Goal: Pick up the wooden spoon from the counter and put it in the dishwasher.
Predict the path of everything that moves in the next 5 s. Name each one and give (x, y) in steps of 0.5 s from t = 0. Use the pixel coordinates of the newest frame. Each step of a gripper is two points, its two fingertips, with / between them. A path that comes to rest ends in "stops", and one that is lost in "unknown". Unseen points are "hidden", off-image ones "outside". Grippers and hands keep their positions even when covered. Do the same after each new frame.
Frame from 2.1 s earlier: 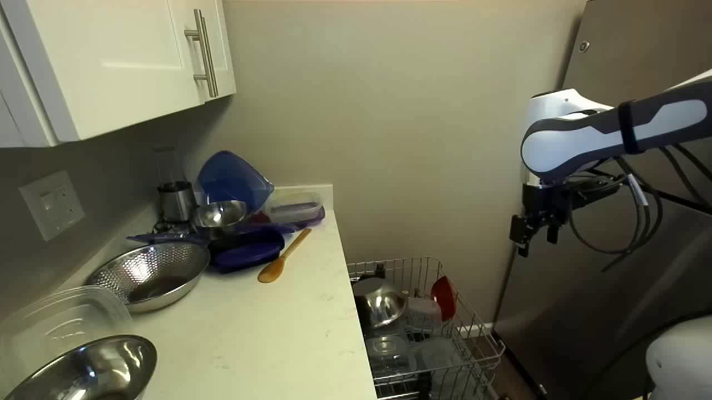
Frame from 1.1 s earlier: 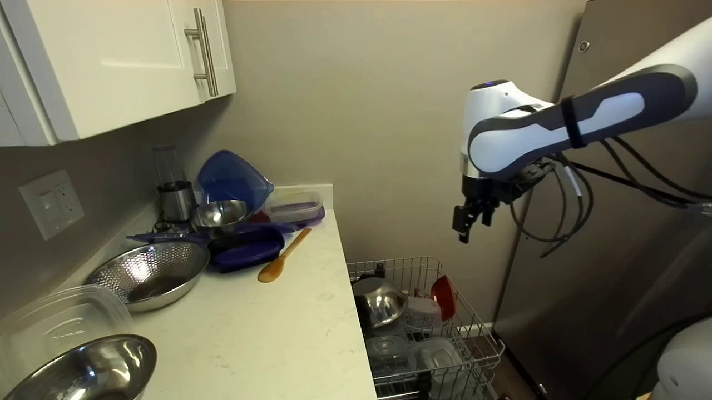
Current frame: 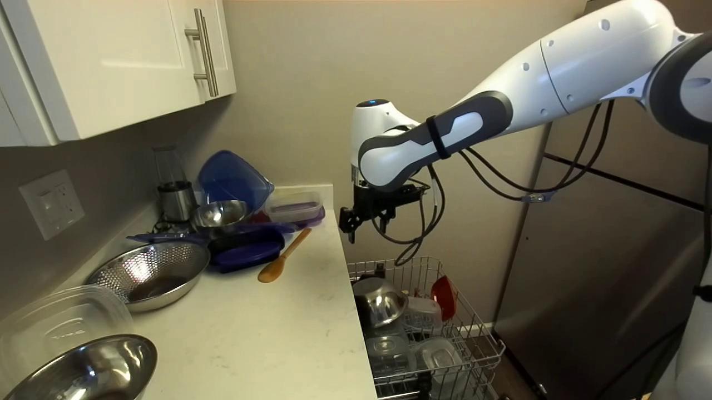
gripper: (382, 232)/(354, 241) (378, 235)/(349, 244) (372, 234)/(344, 242) (346, 249)/(319, 253) (310, 230)/(283, 227) (299, 230)/(272, 228) (311, 222)/(284, 222) (326, 227)/(299, 230) (322, 240)/(295, 242) (317, 246)/(289, 250) (315, 250)/(287, 255)

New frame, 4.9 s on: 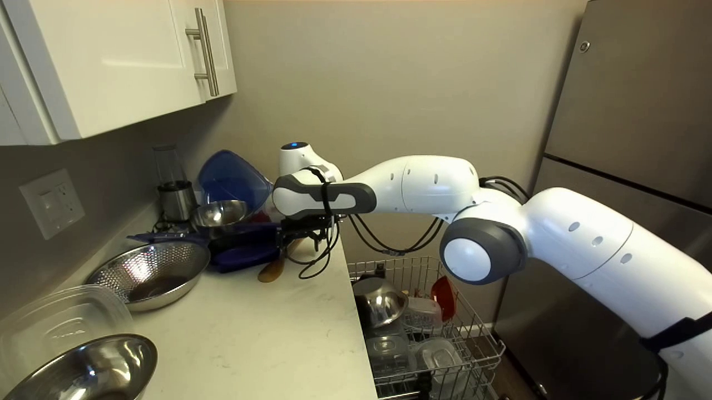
dark purple plastic lid: (246, 251) (244, 251) (243, 250) (239, 251) (236, 252) stops

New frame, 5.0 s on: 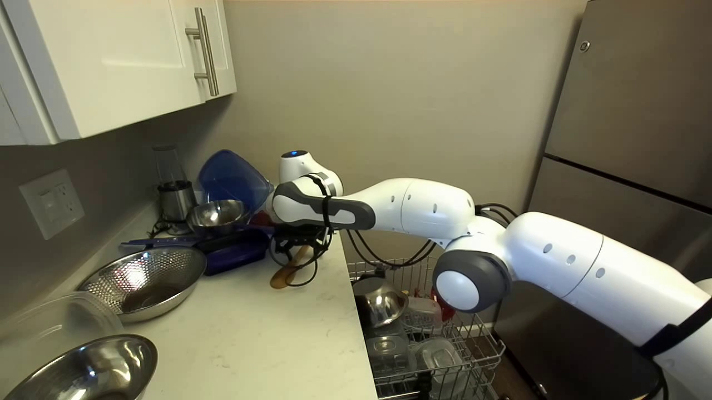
wooden spoon: (293, 263) (302, 262) (307, 244) (312, 225) (318, 220) (324, 227) (330, 235) stops
gripper: (316, 260)/(293, 261) (310, 260)/(301, 260) (315, 251)/(307, 251) (324, 227)/(316, 226) (333, 220)/(325, 219) (339, 225)/(332, 223) (338, 237)/(332, 234) (330, 235)/(325, 232) (314, 233)/(309, 231) (323, 229)/(306, 223) (326, 227)/(304, 220)

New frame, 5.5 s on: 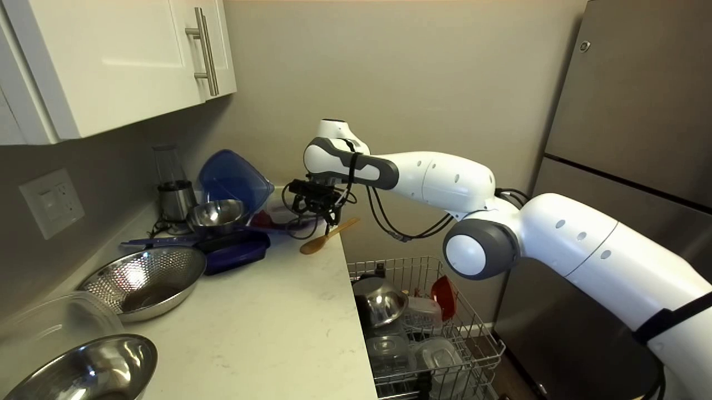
gripper: (327, 233)/(302, 225) (342, 230)/(319, 221) (350, 231)/(331, 220) (352, 234)/(337, 220) (359, 223)/(345, 209) (357, 230)/(343, 216) (355, 237)/(344, 225) (351, 235)/(347, 231) (349, 234)/(349, 233) (343, 227)/(342, 226) (351, 208)/(350, 207)

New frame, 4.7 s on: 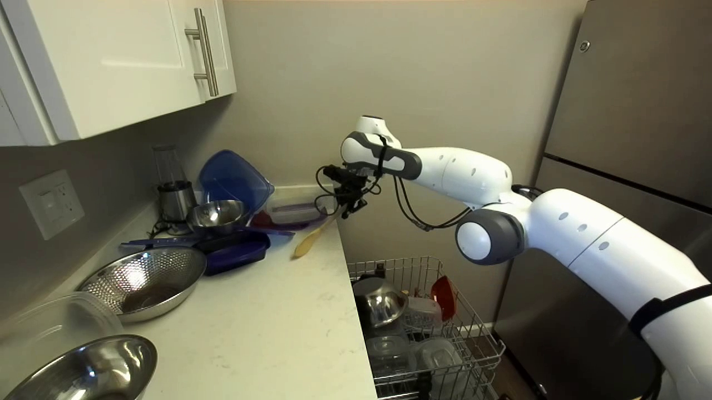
wooden spoon: (317, 233) (330, 218) (348, 213) (359, 218) (368, 234) (377, 253) (384, 259) stops
gripper: (346, 218)/(345, 217) (357, 203)/(355, 202) (376, 200)/(375, 200) (386, 204)/(385, 204) (387, 234)/(386, 233) (400, 248)/(399, 248) (414, 246)/(413, 245) (413, 249)/(412, 249) (413, 249)/(412, 249) (411, 253)/(410, 252) (416, 264)/(415, 263)

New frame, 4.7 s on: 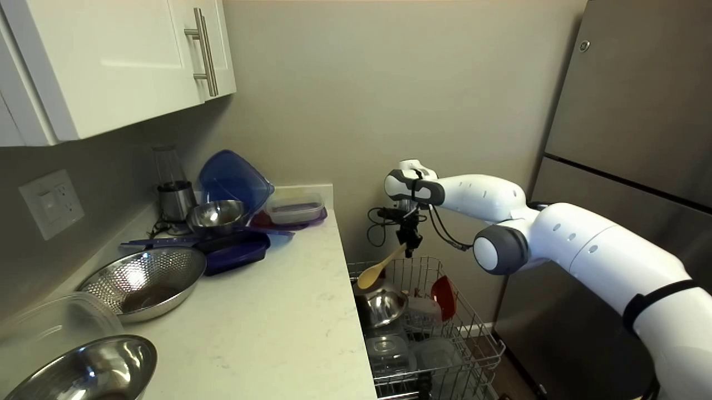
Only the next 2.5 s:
wooden spoon: (383, 266) (389, 258) (395, 251) (399, 262) (402, 277) (405, 291)
gripper: (410, 257)/(409, 257) (420, 265)/(420, 264) (422, 258)/(422, 257) (418, 257)/(417, 257) (421, 264)/(421, 263) (422, 267)/(421, 264)

